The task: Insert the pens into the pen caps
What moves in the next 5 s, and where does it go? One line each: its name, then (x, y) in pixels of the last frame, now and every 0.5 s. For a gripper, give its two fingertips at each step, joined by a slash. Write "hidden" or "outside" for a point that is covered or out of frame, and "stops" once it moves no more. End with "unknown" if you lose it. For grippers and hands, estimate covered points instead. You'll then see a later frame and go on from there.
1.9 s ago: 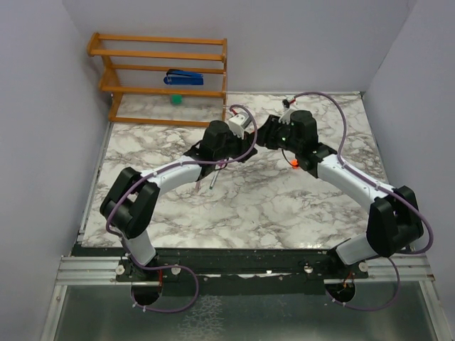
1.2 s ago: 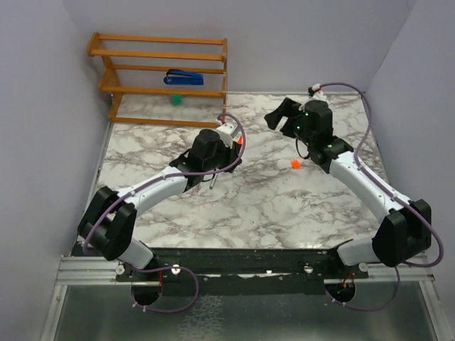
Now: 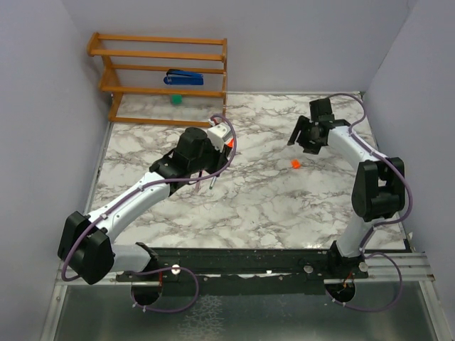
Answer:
robot's right gripper: (290, 143)/(304, 151) (294, 150)/(306, 152) (289, 156)/(300, 156) (286, 162)/(296, 161) (286, 161)/(296, 161) (283, 161)/(294, 161) (274, 164)/(283, 164) (270, 155)/(281, 156) (288, 124)/(296, 138) (294, 138)/(297, 151) (291, 146)/(293, 156)

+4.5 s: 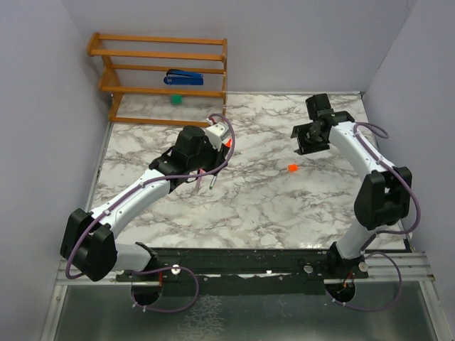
orange pen cap: (292, 168) (292, 168) (292, 168) (292, 168) (293, 168) (293, 168) (294, 169) (294, 169) (293, 167) (274, 146) (254, 134)
robot's right gripper: (294, 138)/(297, 151) (291, 147)/(293, 157) (294, 155)/(297, 165) (289, 159)/(293, 169) (291, 165)/(294, 174) (294, 164)/(297, 173) (295, 164)/(297, 173) (296, 168)/(298, 173) (296, 165)/(298, 170) (274, 133)/(277, 137) (251, 129)/(255, 131)

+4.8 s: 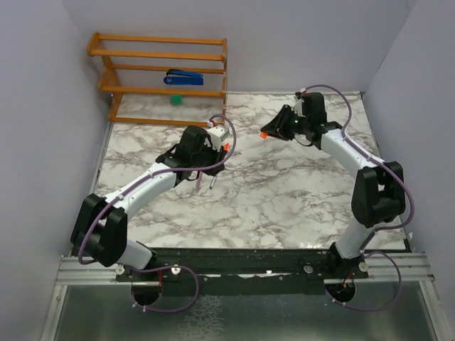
orange pen cap: (264, 134) (244, 134) (234, 135) (231, 140) (230, 143) (229, 141) (229, 139) (227, 139) (224, 139) (222, 139) (219, 139)
black highlighter with orange tip: (222, 156) (224, 153) (225, 153) (224, 154) (224, 153) (224, 151) (225, 149) (223, 149) (220, 149) (218, 149) (215, 149)
robot's left gripper: (223, 167)/(224, 167) (229, 164)/(230, 165) (229, 164)/(230, 164) (228, 164)/(229, 165) (226, 164)/(228, 165) (227, 159)/(228, 160) (225, 157)/(227, 158) (223, 156)/(224, 157) (221, 156)/(222, 156) (219, 155)/(221, 156) (216, 155)/(218, 156)
robot's right gripper: (263, 130)/(266, 132) (241, 128)/(245, 128) (232, 130)/(235, 129) (227, 135)/(231, 135) (228, 139)/(231, 139) (227, 135)/(230, 135) (227, 135)/(230, 134) (226, 135)/(229, 134) (223, 135)/(226, 134) (221, 135)/(224, 134) (217, 136)/(220, 134)

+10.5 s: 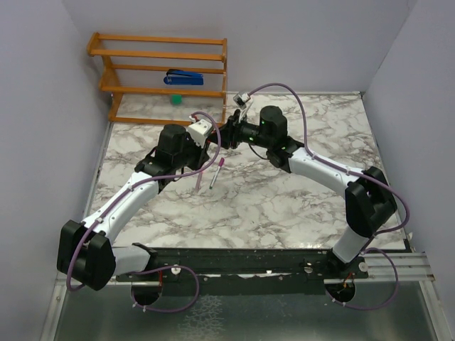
orange pen cap: (209, 141) (193, 84) (196, 87) (219, 115) (229, 136) (231, 142) (231, 143) stops
black highlighter with orange tip: (205, 150) (193, 99) (197, 102) (217, 129) (225, 148) (227, 154) stops
robot's left gripper: (206, 153)/(207, 154) (201, 97)/(203, 98) (203, 97)/(205, 98) (225, 137)/(226, 139) (231, 159)/(232, 160) (235, 167)/(235, 168) stops
robot's right gripper: (208, 142)/(211, 139) (216, 206)/(216, 206) (219, 186)/(221, 184) (231, 144)/(237, 138) (237, 134)/(241, 126) (240, 139)/(241, 132) (235, 141)/(236, 135) (230, 141)/(231, 136) (230, 140)/(231, 134) (229, 139)/(230, 133) (228, 140)/(228, 137)

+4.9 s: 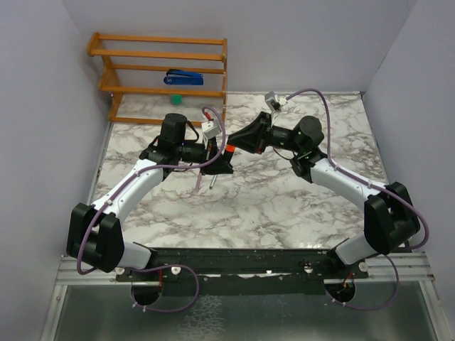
orange pen cap: (230, 146) (230, 143) (229, 138) (227, 136) (225, 136) (222, 136) (221, 136) (218, 138) (214, 141) (209, 144) (199, 143)
black highlighter with orange tip: (226, 157) (225, 154) (224, 148) (223, 147) (220, 147) (218, 147) (217, 147) (214, 148) (210, 152) (206, 156) hidden
robot's left gripper: (234, 169)/(234, 170) (232, 163)/(232, 164) (232, 157)/(232, 159) (231, 157)/(231, 158) (229, 156)/(229, 157) (227, 157)/(227, 158) (226, 157)/(226, 158) (225, 157)/(226, 158) (220, 165)/(221, 166) (214, 164)/(215, 164) (199, 165)/(200, 165)
robot's right gripper: (228, 139)/(229, 137) (228, 138)/(228, 136) (227, 132)/(227, 130) (224, 132)/(224, 129) (221, 132)/(222, 129) (219, 134)/(219, 131) (217, 134)/(218, 131) (216, 134)/(216, 131) (211, 141)/(211, 138) (218, 135)/(220, 132) (239, 126)/(243, 123)

